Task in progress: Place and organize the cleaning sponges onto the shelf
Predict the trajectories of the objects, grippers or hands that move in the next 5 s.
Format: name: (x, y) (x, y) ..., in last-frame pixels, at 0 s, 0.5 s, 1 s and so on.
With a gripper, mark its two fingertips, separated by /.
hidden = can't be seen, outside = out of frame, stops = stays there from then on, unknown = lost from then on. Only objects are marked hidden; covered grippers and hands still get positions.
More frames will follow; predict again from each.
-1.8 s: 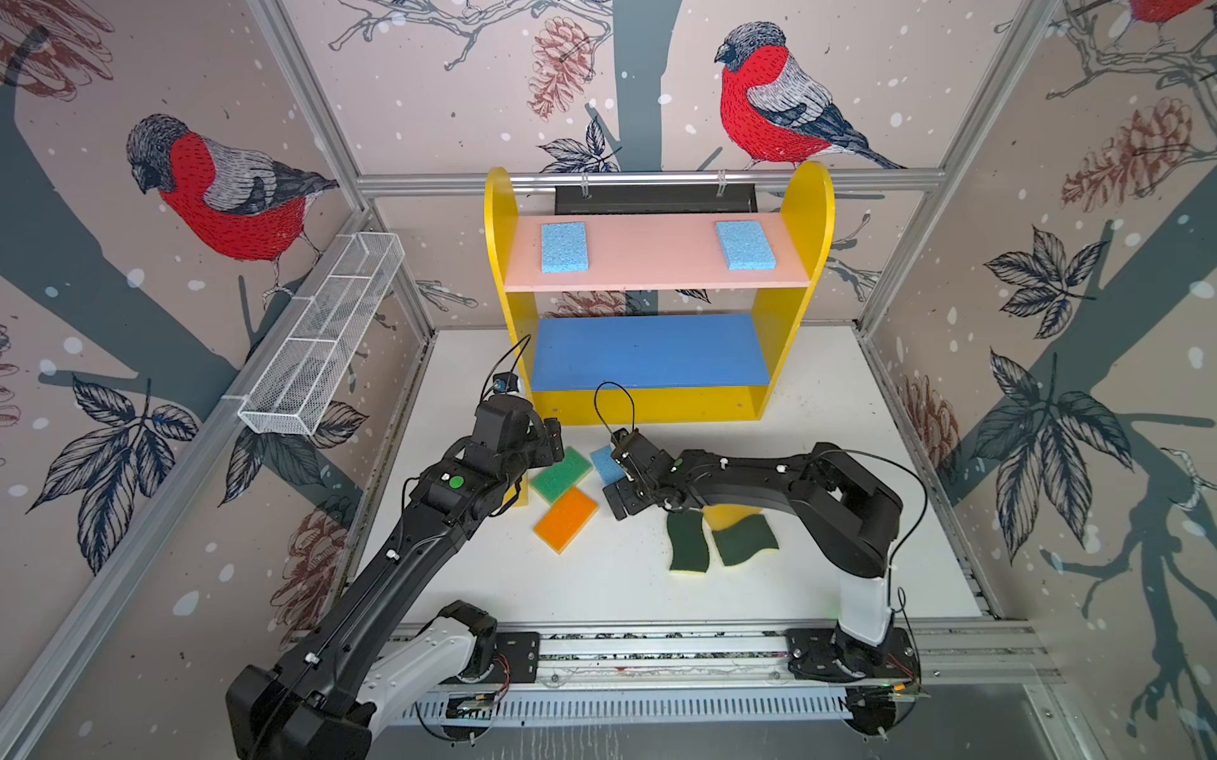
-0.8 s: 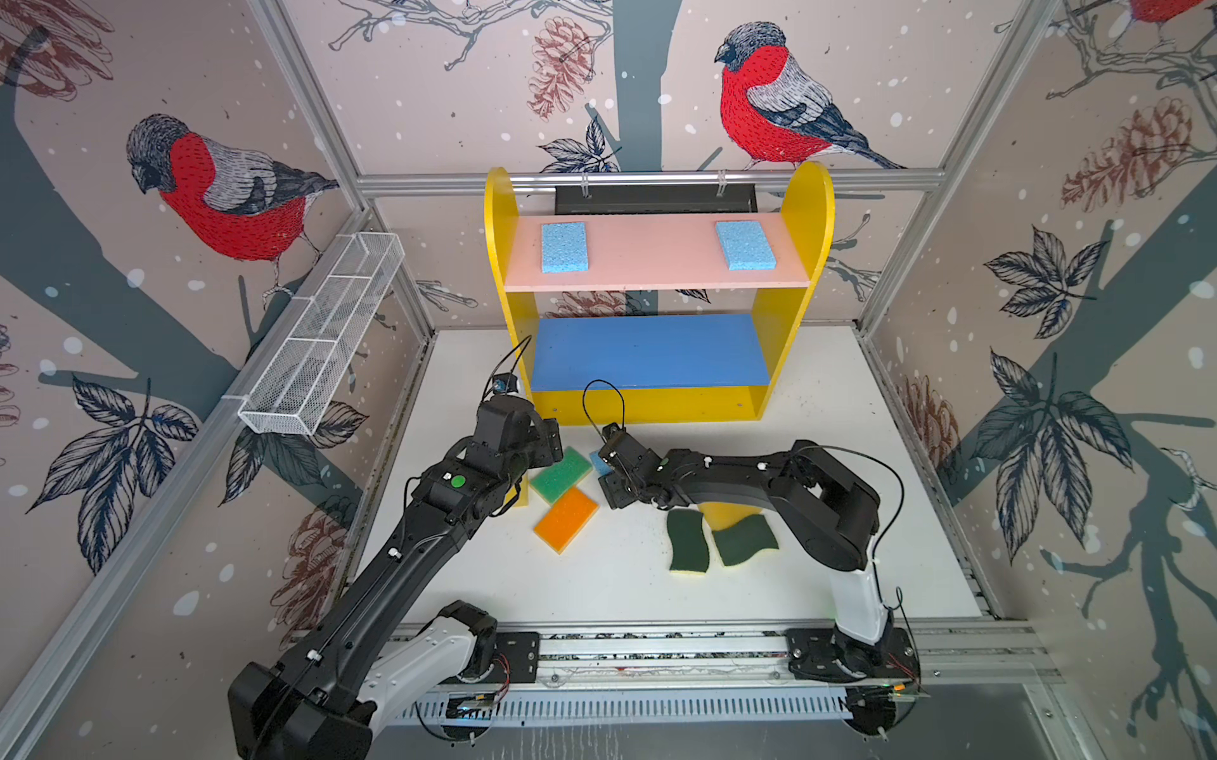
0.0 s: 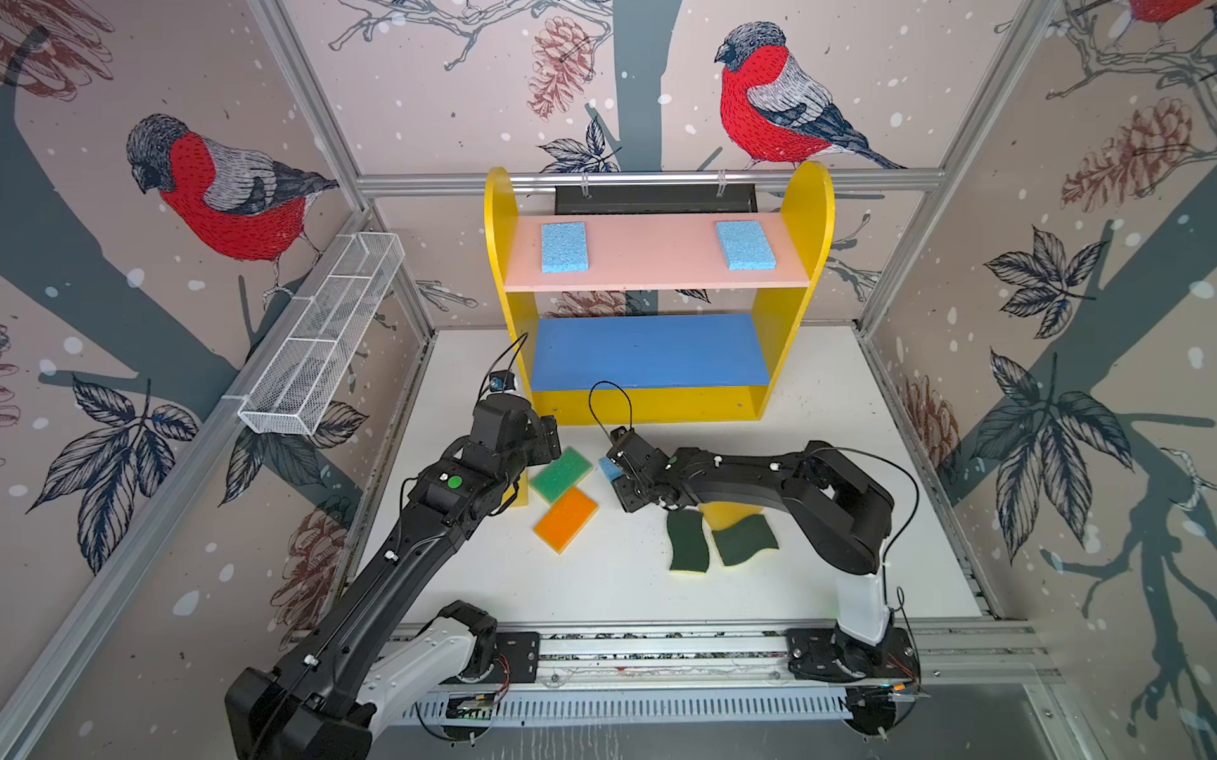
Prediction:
light blue sponge: (616, 469) (621, 443) (626, 417) (632, 370) (640, 317) (654, 266) (653, 234) stops
robot's left gripper: (514, 428)/(554, 423) (513, 418)/(553, 413) (508, 402)/(549, 396) (506, 389)/(548, 383) (507, 376)/(550, 371) (510, 369)/(553, 364) (513, 365)/(555, 361) (518, 363)/(560, 360) stops
robot's right gripper: (619, 492)/(643, 479) (626, 480)/(651, 466) (626, 443)/(654, 430) (629, 405)/(660, 391) (635, 347)/(668, 334) (650, 295)/(685, 285) (639, 264)/(675, 255) (631, 253)/(668, 245) (633, 243)/(671, 237) stops

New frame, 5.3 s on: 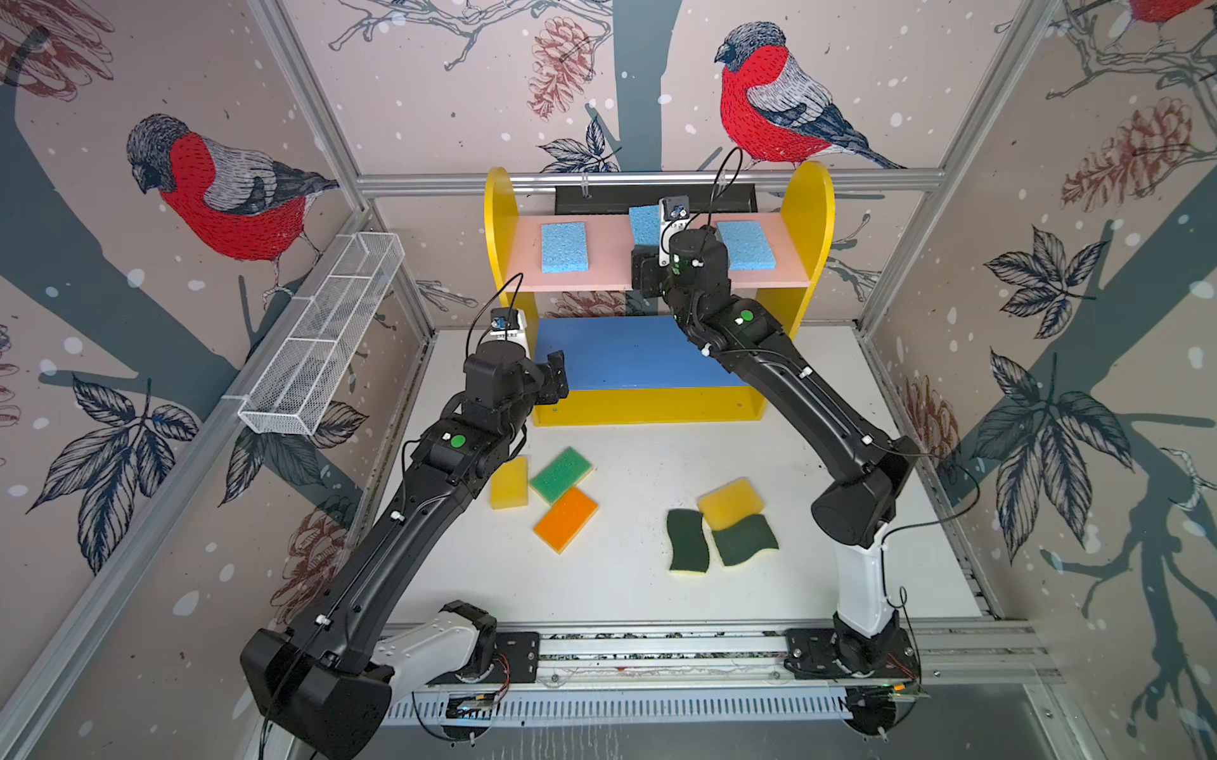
robot's left gripper: (518, 357)/(561, 354) (514, 358)/(558, 354) (509, 362)/(554, 357) (509, 362)/(553, 358) (510, 362)/(554, 357) (511, 361)/(555, 357) (511, 361)/(555, 358) (507, 391)/(550, 387) (507, 416)/(549, 411) (513, 446)/(553, 440) (519, 476)/(557, 467)
robot's right gripper: (635, 248)/(679, 242) (633, 245)/(683, 240) (638, 245)/(689, 238) (673, 264)/(697, 260) (665, 269)/(686, 265) (653, 267)/(674, 263) (659, 272)/(683, 268) (705, 307)/(739, 302) (759, 384)/(793, 387) (759, 408)/(798, 418) (752, 417)/(791, 428)

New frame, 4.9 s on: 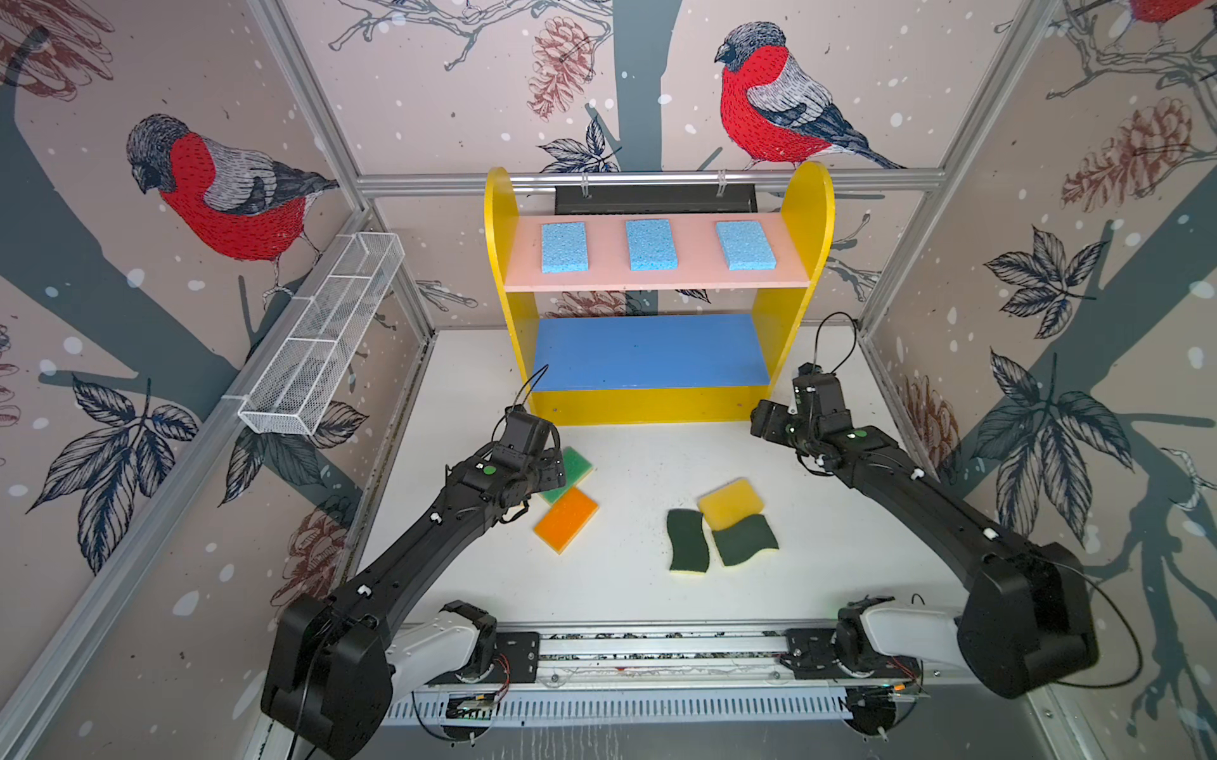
robot's left gripper: (518, 472)/(556, 464) (523, 495)/(559, 485) (518, 500)/(556, 487) (501, 500)/(541, 483) (487, 500)/(528, 482) (493, 501)/(534, 485) (506, 502)/(545, 486) (502, 494)/(540, 476) (498, 493)/(535, 474) (496, 497)/(532, 479) (496, 499)/(533, 484)
robot's right gripper: (753, 413)/(793, 424) (753, 432)/(792, 444) (754, 443)/(794, 459) (749, 440)/(788, 456) stops

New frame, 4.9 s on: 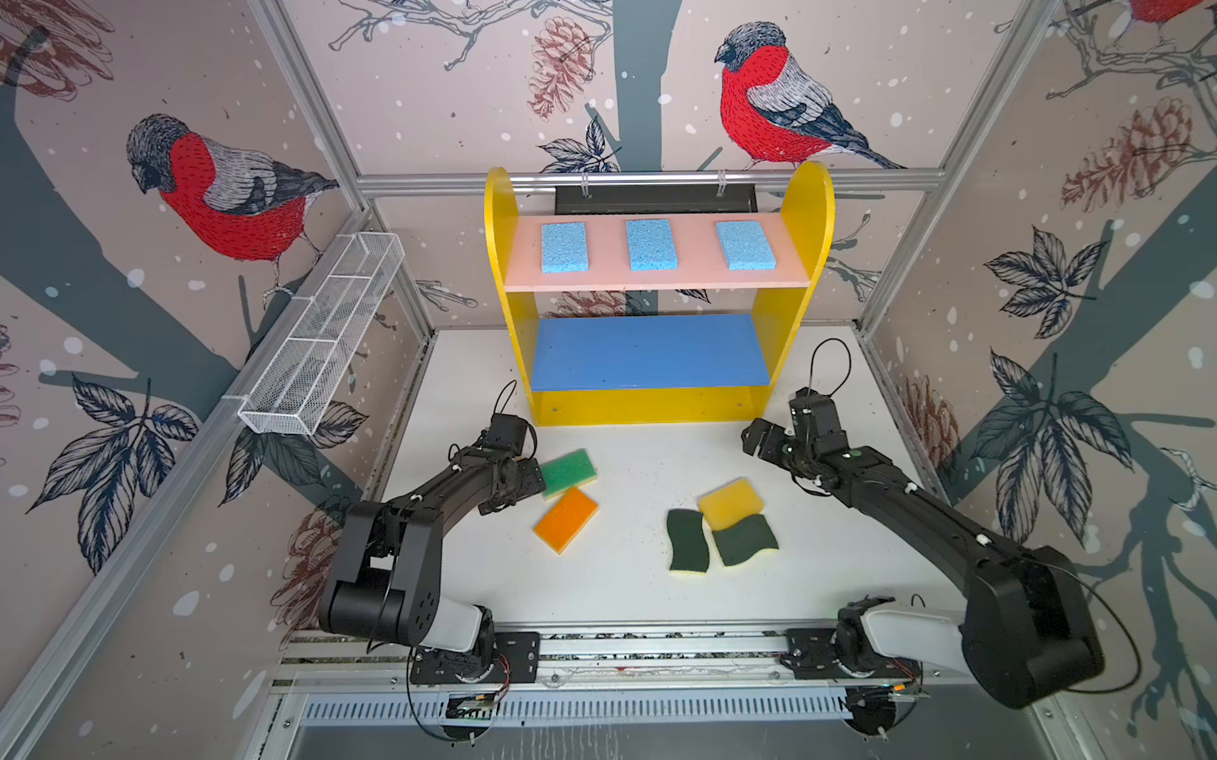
yellow sponge: hidden hidden (515, 456) (527, 437) (544, 420) (567, 403) (582, 384) (583, 370) (579, 362) (575, 356) (575, 353)
robot's left gripper: (496, 499)/(534, 484) (497, 500)/(529, 487) (500, 488)/(528, 477) (513, 466)/(542, 458) (529, 454)/(558, 448) (552, 434)/(582, 430) (565, 413)/(594, 410) (567, 398)/(595, 396) (564, 390)/(592, 387) (558, 382)/(586, 380) (562, 377)/(589, 375)
robot's right gripper: (744, 434)/(784, 450) (744, 435)/(784, 451) (745, 434)/(786, 450) (747, 431)/(787, 447) (751, 431)/(791, 448) (750, 433)/(791, 449) (751, 429)/(792, 444) (753, 424)/(793, 439) (754, 416)/(795, 432) (757, 410)/(797, 426) (753, 408)/(793, 421)

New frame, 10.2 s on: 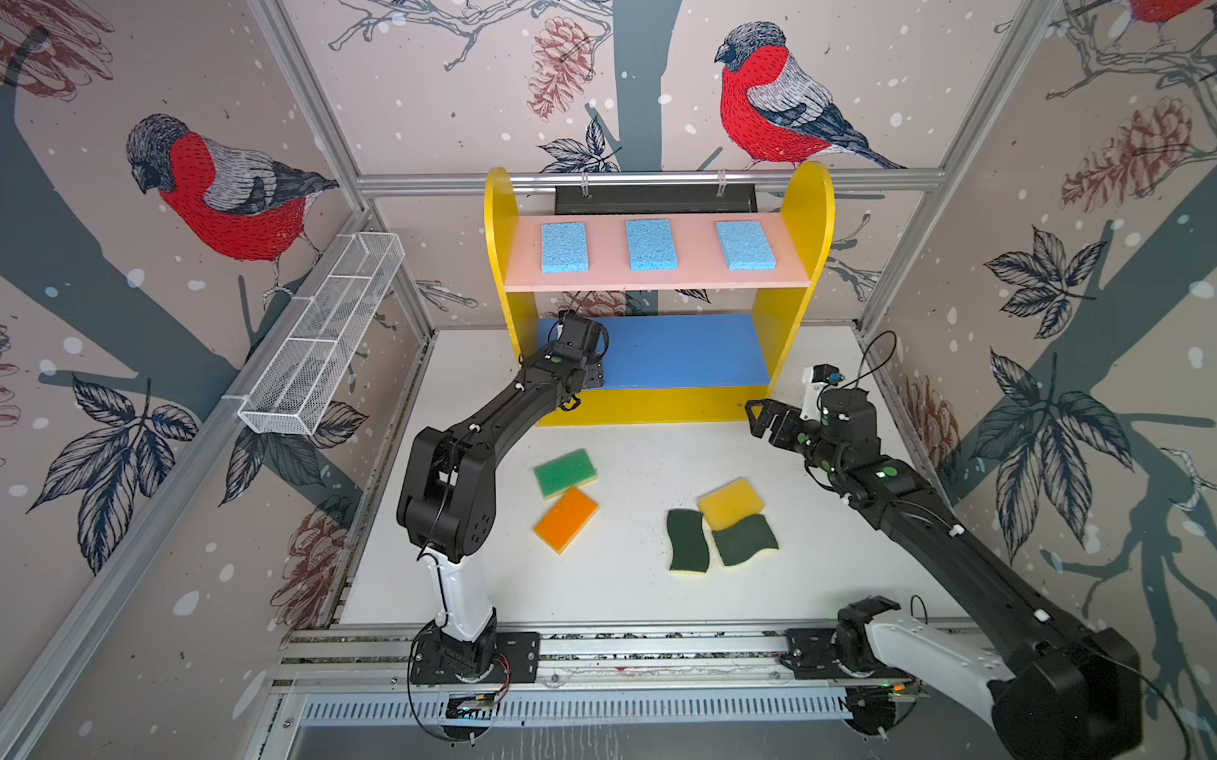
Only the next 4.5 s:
robot's left gripper: (558, 371)/(591, 369) (556, 372)/(590, 370) (557, 372)/(590, 370) (556, 368)/(591, 366) (554, 375)/(592, 374) (551, 386)/(588, 386) (540, 413)/(579, 413) (539, 462)/(576, 462) (574, 495)/(611, 499) (616, 525)/(652, 534)
robot's right gripper: (748, 404)/(788, 416) (745, 405)/(786, 416) (747, 406)/(788, 418) (747, 406)/(788, 418) (748, 406)/(790, 418) (748, 411)/(790, 423) (729, 431)/(772, 442) (711, 478)/(755, 488) (715, 496)/(760, 507) (744, 485)/(790, 502)

